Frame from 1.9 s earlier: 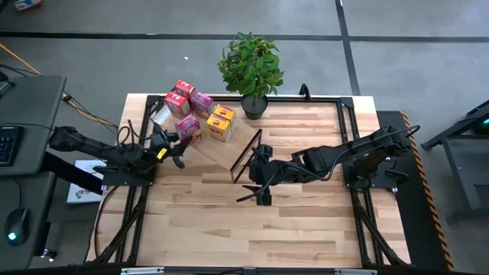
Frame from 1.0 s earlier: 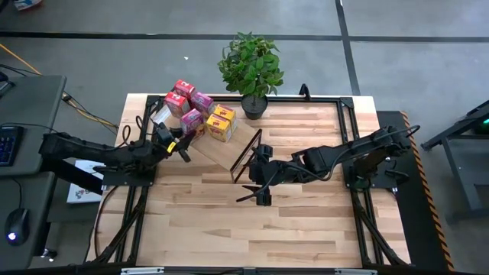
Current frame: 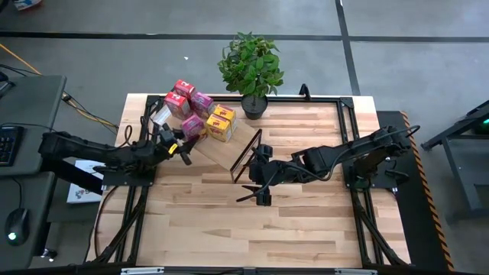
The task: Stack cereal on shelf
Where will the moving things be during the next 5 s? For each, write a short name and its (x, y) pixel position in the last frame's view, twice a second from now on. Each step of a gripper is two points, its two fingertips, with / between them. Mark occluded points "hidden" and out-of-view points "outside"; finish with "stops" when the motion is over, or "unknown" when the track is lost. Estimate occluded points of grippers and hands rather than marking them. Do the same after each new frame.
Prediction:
robot's left gripper: (194, 129)/(199, 136) (194, 127)/(201, 137) (195, 127)/(202, 139) (191, 129)/(198, 142) (182, 128)/(190, 141) (183, 135)/(188, 150) (186, 153)/(186, 168) (193, 153)/(196, 168) (195, 148)/(196, 150) (195, 140)/(195, 140) (191, 131)/(191, 131)

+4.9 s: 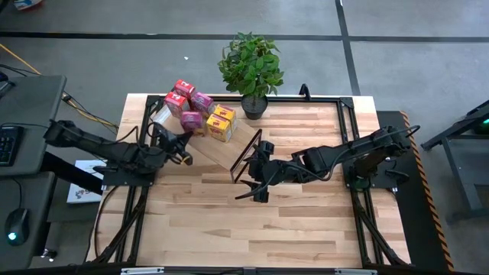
robot's left gripper: (192, 132)/(192, 132) (189, 126)/(189, 126) (192, 127)/(192, 127) (197, 128)/(197, 128) (196, 147)/(196, 147) (186, 156)/(186, 156) (188, 168)/(188, 168) (188, 168)/(188, 168) (189, 166)/(189, 166) (189, 166)/(189, 166) (191, 169)/(191, 169)
robot's right gripper: (241, 180)/(244, 161) (241, 180)/(244, 161) (241, 180)/(244, 161) (241, 180)/(244, 161) (246, 181)/(248, 163) (250, 187)/(250, 168) (266, 183)/(266, 169) (296, 170)/(296, 168) (299, 152)/(299, 152) (300, 162)/(300, 162) (300, 165)/(300, 165)

